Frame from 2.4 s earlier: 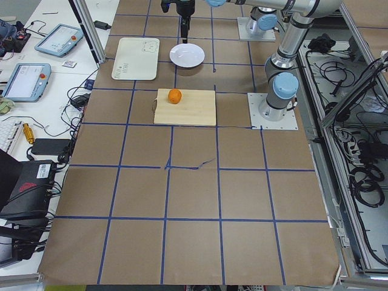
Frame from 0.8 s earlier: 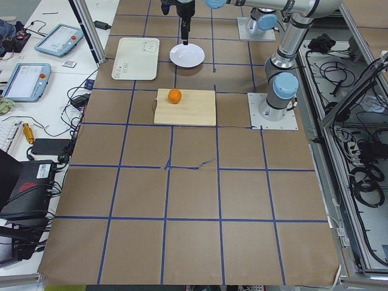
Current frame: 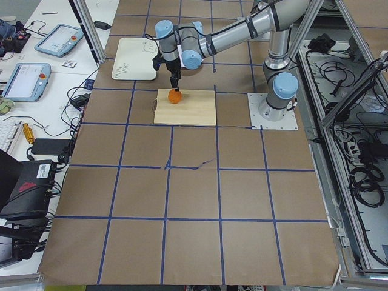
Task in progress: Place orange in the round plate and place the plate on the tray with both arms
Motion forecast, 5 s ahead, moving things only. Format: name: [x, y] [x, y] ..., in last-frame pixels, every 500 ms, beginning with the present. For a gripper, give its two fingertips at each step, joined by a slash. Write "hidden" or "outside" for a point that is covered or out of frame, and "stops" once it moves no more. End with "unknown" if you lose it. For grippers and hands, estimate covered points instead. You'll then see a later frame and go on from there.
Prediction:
orange: [175, 96] [173, 99] [172, 101] [171, 103] [174, 88] [178, 70] [183, 57] [190, 54] stops
robot's left gripper: [178, 91]/[180, 80] [176, 101]/[178, 90] [174, 104]/[176, 94] [171, 111]/[173, 101] [171, 109]/[172, 100] [173, 83]/[174, 74] [185, 62]/[185, 54] [191, 60]/[191, 52] [182, 54]/[182, 43] [181, 40]/[182, 28] [187, 38]/[187, 26]
robot's right gripper: outside outside outside outside outside outside outside outside outside outside [170, 8]/[171, 2]

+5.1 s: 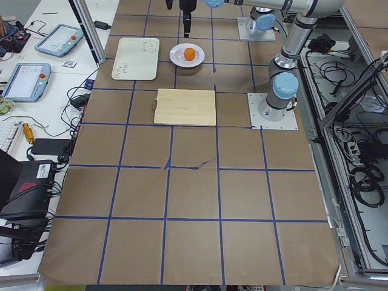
orange: [190, 54] [190, 54] [190, 54] [190, 54] [190, 54] [186, 53] [177, 50] [163, 47] [148, 47] [137, 51] [135, 56]
white round plate: [187, 55] [187, 55] [187, 55] [187, 55] [187, 55] [182, 54] [174, 51] [159, 47] [145, 47] [134, 50] [133, 54]
robot's right gripper: [170, 12]/[171, 7] [181, 38]/[182, 35] [188, 48]/[189, 47] [189, 51]/[190, 49] [189, 53]/[190, 53] [187, 53]/[187, 53] [178, 47]/[178, 47] [161, 43]/[162, 43] [143, 45]/[143, 45] [141, 47]/[142, 47] [138, 43]/[144, 43]

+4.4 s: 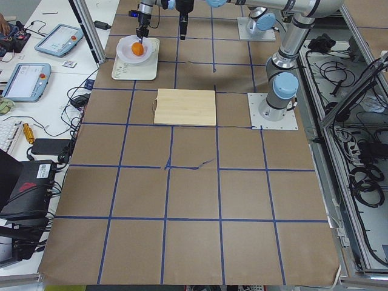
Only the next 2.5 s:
robot's right gripper: [141, 46]/[141, 46] [139, 45]/[144, 45] [140, 31]/[145, 27] [157, 7]/outside outside outside

